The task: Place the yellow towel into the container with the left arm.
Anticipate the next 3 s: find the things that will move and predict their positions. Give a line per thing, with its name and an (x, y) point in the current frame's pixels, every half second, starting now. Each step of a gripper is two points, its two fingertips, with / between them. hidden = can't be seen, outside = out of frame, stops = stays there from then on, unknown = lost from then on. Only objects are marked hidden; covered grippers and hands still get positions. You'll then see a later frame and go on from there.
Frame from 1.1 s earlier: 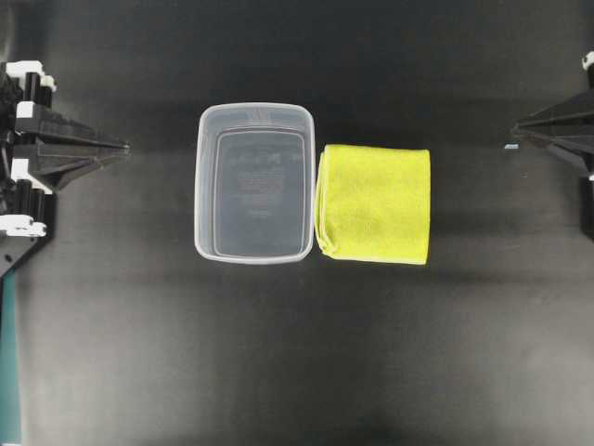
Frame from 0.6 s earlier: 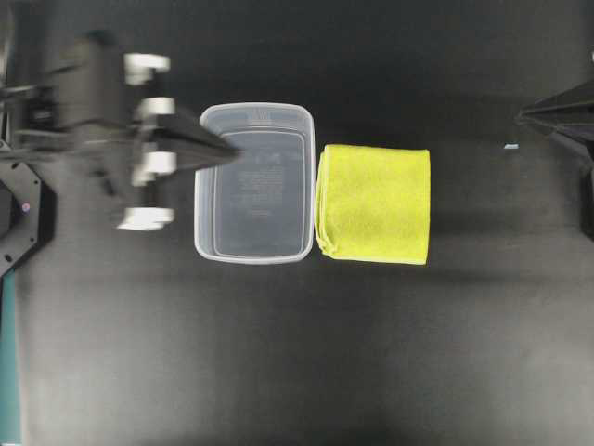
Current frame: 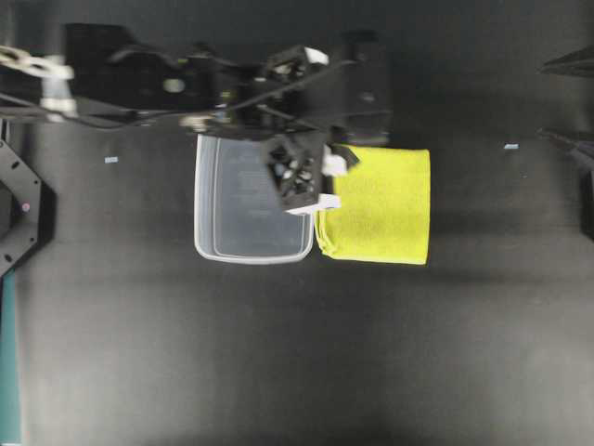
yellow towel: (374, 203) (374, 203) (374, 205) (375, 206) (357, 178) (267, 168) (257, 166)
robot's left gripper: (359, 132)/(362, 160) (386, 144)/(384, 206) (379, 169)/(375, 224) (377, 202)/(376, 211) (364, 149)/(362, 161) (268, 146)/(267, 158) (256, 143)/(256, 154)
robot's right gripper: (547, 138)/(550, 58) (558, 135)/(561, 54) (557, 136)/(558, 58) (565, 134)/(566, 55) (580, 132)/(579, 53) (582, 131)/(580, 53) (587, 132)/(582, 54)

